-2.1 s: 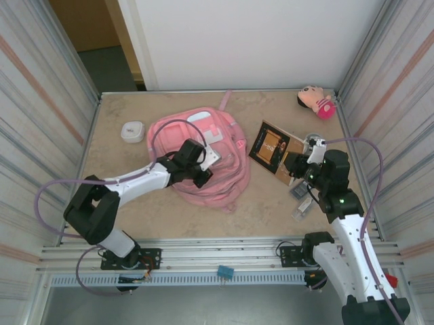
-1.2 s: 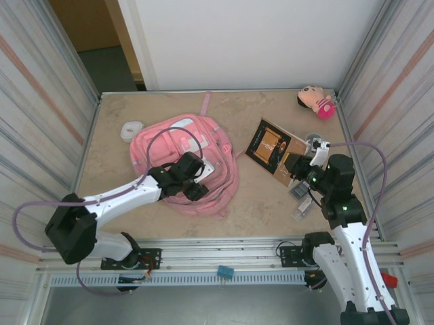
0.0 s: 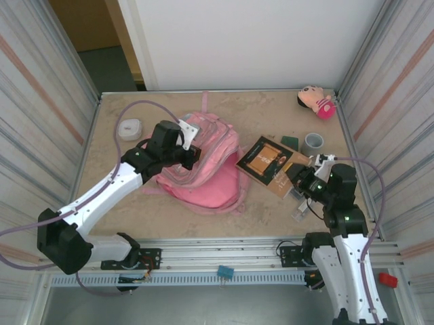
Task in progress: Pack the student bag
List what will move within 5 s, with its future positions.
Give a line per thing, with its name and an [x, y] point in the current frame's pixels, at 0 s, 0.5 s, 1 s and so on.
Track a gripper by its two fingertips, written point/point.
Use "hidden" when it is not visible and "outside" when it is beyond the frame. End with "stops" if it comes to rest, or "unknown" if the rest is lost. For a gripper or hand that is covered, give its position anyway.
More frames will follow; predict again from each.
pink backpack: [199, 162] [198, 159] [199, 160] [199, 160] [199, 160] [199, 161] [197, 162] [196, 162] [196, 160] [196, 153] [200, 148]
black and brown book: [273, 167] [233, 184] [218, 167] hidden hidden [200, 160] hidden hidden hidden hidden hidden
robot's left gripper: [200, 150]/[201, 151] [199, 141]/[199, 142] [200, 141]/[201, 141] [200, 140]/[201, 140] [198, 138]/[199, 138] [197, 140]/[197, 141] [213, 176]/[214, 177] [188, 152]/[203, 159] [164, 171]/[180, 170] [157, 169]/[172, 167] [165, 180]/[175, 179]
robot's right gripper: [285, 166]/[287, 168] [244, 181]/[246, 183] [231, 163]/[232, 165] [208, 152]/[210, 155] [206, 156]/[212, 165] [233, 157]/[241, 167] [250, 161]/[265, 164] [219, 197]/[232, 177] [218, 203]/[220, 192] [227, 173]/[227, 172] [229, 165]/[229, 164]

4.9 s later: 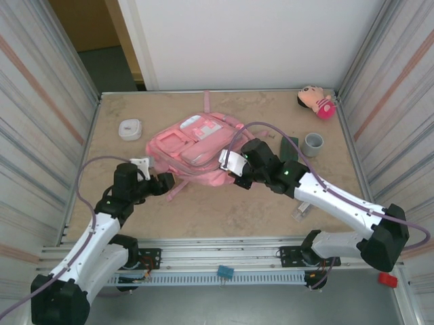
pink backpack: [201, 148] [198, 146] [196, 145] [194, 143] [189, 149] [195, 149] [201, 148] [205, 147] [206, 152] [206, 157] [205, 157]
robot's left gripper: [163, 177]/[174, 176] [169, 181]/[176, 180] [177, 175]/[177, 175] [186, 179]/[187, 179] [200, 187]/[201, 188] [184, 171]/[193, 184] [179, 174]/[186, 189] [187, 172]/[191, 181] [193, 180]/[193, 180] [192, 185]/[192, 185] [194, 188]/[194, 188]
robot's right gripper: [230, 166]/[230, 166] [228, 163]/[228, 163] [228, 161]/[229, 160] [231, 156]/[231, 155] [235, 156]/[236, 156] [235, 162]/[236, 162] [239, 161]/[239, 161] [243, 160]/[243, 159] [247, 164]/[254, 155] [230, 178]/[240, 158] [228, 176]/[229, 172]

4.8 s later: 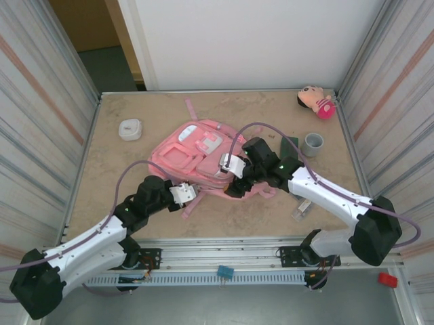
pink backpack: [205, 158] [205, 156] [208, 154] [212, 153] stops
robot's left gripper: [192, 186]/[193, 187] [196, 189]/[197, 190] [203, 185]/[203, 186] [207, 187]/[207, 188] [212, 184]/[212, 184] stops
robot's right gripper: [225, 186]/[231, 167] [229, 166]/[229, 166] [231, 155]/[231, 154] [235, 157]/[246, 150] [216, 188]/[227, 188] [219, 182]/[225, 183] [221, 181]/[224, 181] [222, 178]/[223, 178] [234, 175]/[234, 175] [229, 179]/[235, 180] [224, 183]/[232, 185]

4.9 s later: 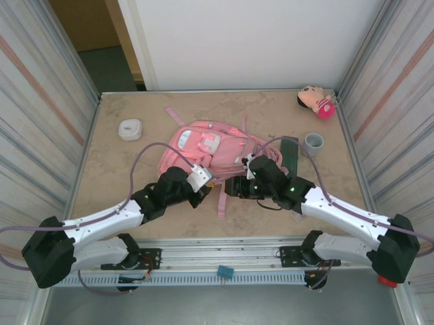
pink backpack: [216, 154] [216, 155] [217, 156] [217, 157] [218, 160] [218, 161] [216, 166] stops
robot's left gripper: [214, 184]/[214, 184] [214, 184]/[214, 184] [215, 181]/[216, 182] [212, 183]/[216, 190] [221, 166]/[229, 186] [231, 176]/[231, 177] [223, 173]/[224, 174] stops
robot's right gripper: [225, 185]/[234, 186] [228, 182]/[229, 182] [242, 179]/[243, 179] [241, 187]/[241, 187] [242, 191]/[242, 191] [243, 192]/[243, 192] [244, 186]/[244, 186] [240, 184]/[244, 183] [236, 183]/[242, 182] [247, 183]/[247, 183] [250, 185]/[250, 184]

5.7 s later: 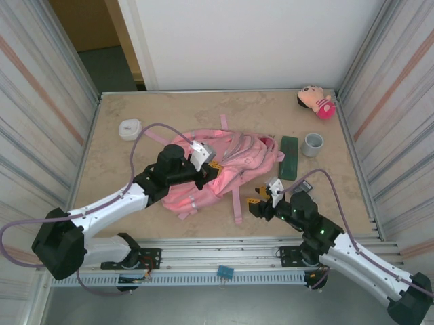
robot's right gripper: [248, 196]/[257, 188] [245, 189]/[254, 179] [239, 180]/[248, 172] [244, 173]/[245, 172] [240, 175]/[246, 170] [242, 169]/[244, 167] [241, 172]/[243, 171] [237, 179]/[238, 178] [240, 178]/[241, 177] [236, 177]/[237, 177] [236, 174]/[236, 174]

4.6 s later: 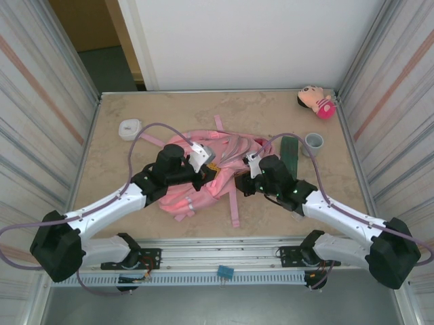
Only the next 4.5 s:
pink backpack: [211, 169] [211, 169] [212, 169] [214, 165] [216, 156] [209, 154] [207, 153] [207, 153] [202, 156] [199, 158]
robot's left gripper: [219, 169]/[220, 170] [218, 167]/[220, 170] [189, 179]/[201, 179] [179, 197]/[191, 191] [178, 165]/[189, 157] [190, 203]/[197, 194] [199, 194]/[203, 186] [199, 189]/[202, 182] [192, 186]/[192, 186] [183, 188]/[183, 187]
robot's right gripper: [234, 176]/[237, 175] [236, 174]/[236, 174] [239, 183]/[239, 183] [234, 191]/[235, 191] [220, 192]/[220, 191] [213, 192]/[214, 191] [213, 193]/[213, 192] [213, 194]/[213, 194] [224, 191]/[225, 191] [228, 196]/[235, 194]

